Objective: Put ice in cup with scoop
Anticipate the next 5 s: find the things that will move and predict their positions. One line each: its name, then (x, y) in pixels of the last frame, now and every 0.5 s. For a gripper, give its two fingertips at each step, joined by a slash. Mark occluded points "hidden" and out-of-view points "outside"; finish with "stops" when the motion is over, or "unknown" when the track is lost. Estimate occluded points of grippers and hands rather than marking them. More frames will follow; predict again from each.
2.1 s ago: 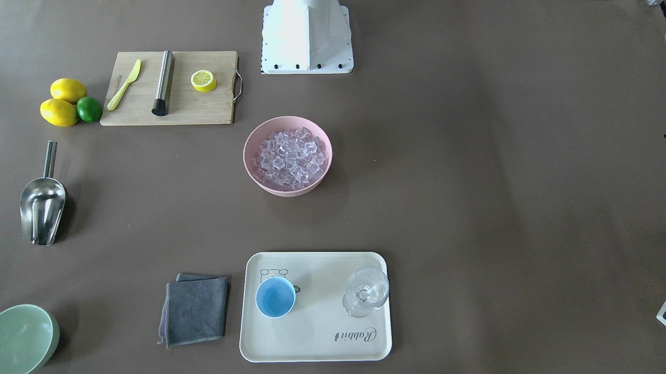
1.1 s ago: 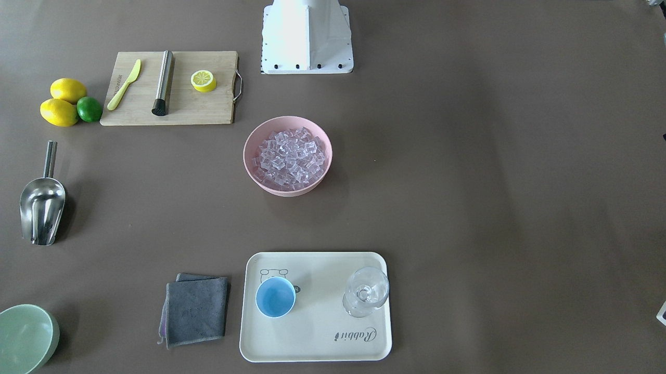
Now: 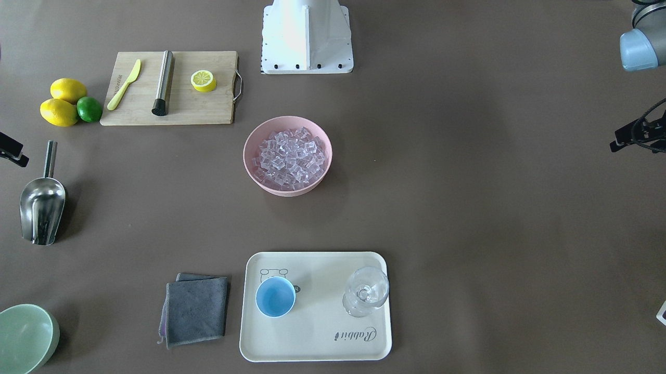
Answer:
metal scoop: (44, 199) (44, 199) (44, 199) (43, 200) (41, 201) (38, 202) (45, 197) (91, 171) (137, 144) (177, 126) (201, 126)
robot's left gripper: (654, 150)/(616, 149) (602, 163)/(562, 153) (526, 170)/(488, 151) (454, 155)/(421, 129) (395, 148)/(370, 118) (371, 170)/(351, 138) (357, 180)/(343, 146) (340, 174)/(330, 142) (343, 173)/(334, 141) (341, 173)/(333, 143) (332, 174)/(324, 144)
robot's right gripper: (27, 163)/outside (74, 161)/(36, 161) (80, 161)/(44, 161) (66, 158)/(53, 158) (46, 143)/(36, 143) (17, 139)/(5, 140) (42, 158)/(31, 163) (87, 162)/(79, 170) (103, 132)/(99, 141) (108, 105)/(106, 115) (129, 105)/(127, 115)

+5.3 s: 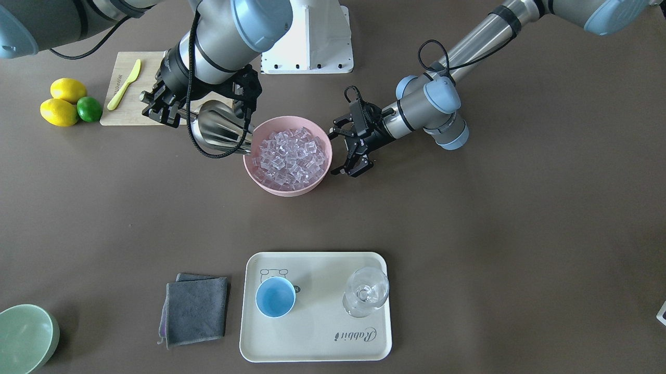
metal scoop: (214, 126) (227, 124) (235, 132) (243, 141) (248, 149) (248, 157) (249, 165) (249, 167) (249, 169) (251, 171) (255, 171)
pink bowl of ice: (287, 156) (287, 156) (287, 156) (286, 156) (285, 157) (282, 161) (280, 165) stops
clear ice cubes: (287, 160) (287, 160) (288, 160) (289, 161) (289, 163) (287, 168) (286, 173) stops
robot's left gripper: (329, 175)/(321, 145) (328, 176)/(320, 146) (328, 177)/(319, 146) (327, 176)/(319, 146) (328, 176)/(319, 146) (328, 176)/(320, 146) (329, 176)/(321, 146) (326, 179)/(317, 149) (325, 184)/(315, 153) (323, 186)/(313, 155) (332, 202)/(320, 171)
robot's right gripper: (150, 105)/(149, 115) (168, 103)/(167, 112) (175, 108)/(174, 117) (188, 119)/(187, 128) (191, 129)/(190, 138) (191, 144)/(190, 152) (191, 150)/(189, 157) (186, 148)/(183, 155) (189, 156)/(186, 163) (197, 163)/(194, 170) (205, 170)/(202, 176)

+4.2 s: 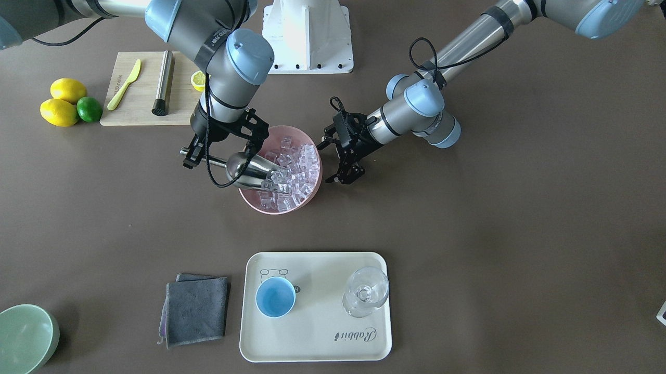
metal scoop: (249, 170) (253, 171) (257, 171) (258, 169) (260, 166) (261, 163) (255, 160) (244, 161) (231, 165) (220, 174) (209, 183)
clear ice cubes: (284, 178) (285, 176) (286, 175) (285, 171) (283, 168) (282, 164) (275, 161) (264, 162) (251, 167) (237, 179) (223, 191)
robot's left gripper: (324, 184)/(315, 154) (327, 193)/(316, 162) (331, 204)/(318, 173) (329, 205)/(316, 173) (328, 204)/(315, 172) (328, 204)/(315, 172) (328, 204)/(315, 172) (328, 204)/(315, 172) (328, 204)/(315, 172) (332, 199)/(320, 168) (342, 184)/(329, 153)
robot's right gripper: (192, 159)/(189, 166) (202, 167)/(199, 173) (206, 169)/(203, 176) (209, 167)/(206, 173) (216, 166)/(214, 172) (218, 164)/(216, 171) (206, 161)/(203, 167) (195, 160)/(192, 166) (181, 162)/(178, 169) (191, 157)/(187, 164) (186, 155)/(180, 162)

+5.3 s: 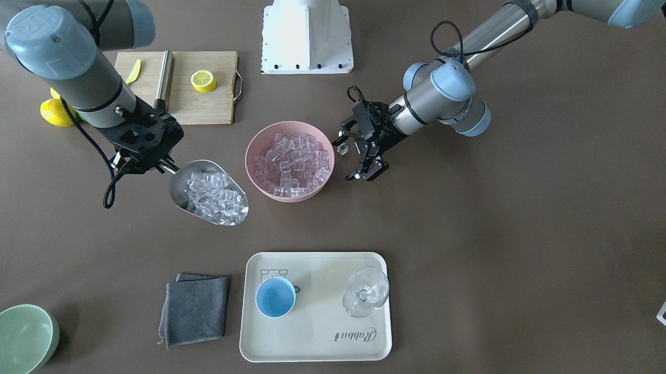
metal scoop: (203, 188) (183, 210) (183, 236) (206, 257) (221, 262) (233, 265) (242, 265) (247, 264) (247, 263) (246, 262) (236, 263)
clear ice cubes: (215, 197) (193, 220) (191, 246) (214, 267) (229, 271) (242, 276) (252, 279) (259, 281) (264, 286) (269, 291) (271, 295)
robot's left gripper: (345, 181)/(332, 149) (367, 160)/(352, 129) (407, 146)/(384, 117) (479, 154)/(445, 132) (563, 156)/(522, 142) (656, 141)/(612, 139) outside outside outside outside outside
robot's right gripper: (171, 162)/(164, 170) (147, 166)/(138, 172) (161, 177)/(152, 183) (183, 200)/(173, 206) (197, 199)/(187, 204) (204, 200)/(194, 206) (203, 198)/(194, 204) (201, 200)/(192, 206) (204, 201)/(194, 207) (201, 198)/(192, 204) (197, 200)/(188, 206)

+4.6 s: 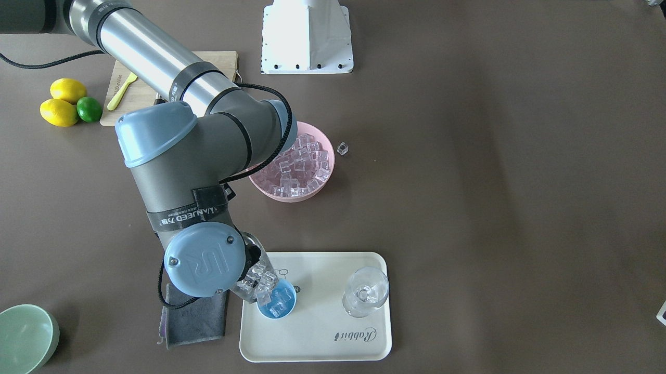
metal scoop: (246, 262) (234, 264) (222, 266) (201, 263) (101, 218) (62, 209) (41, 211) (19, 213) (20, 215) (23, 218) (27, 220)
robot's right gripper: (200, 198)/(190, 205) (197, 200)/(188, 206) (196, 200)/(187, 207) (163, 195)/(152, 202) (98, 151)/(85, 155) (50, 135)/(38, 136) (30, 145)/(19, 145) (47, 166)/(37, 166) (53, 174)/(44, 174) (66, 175)/(47, 175) (60, 171)/(21, 173)

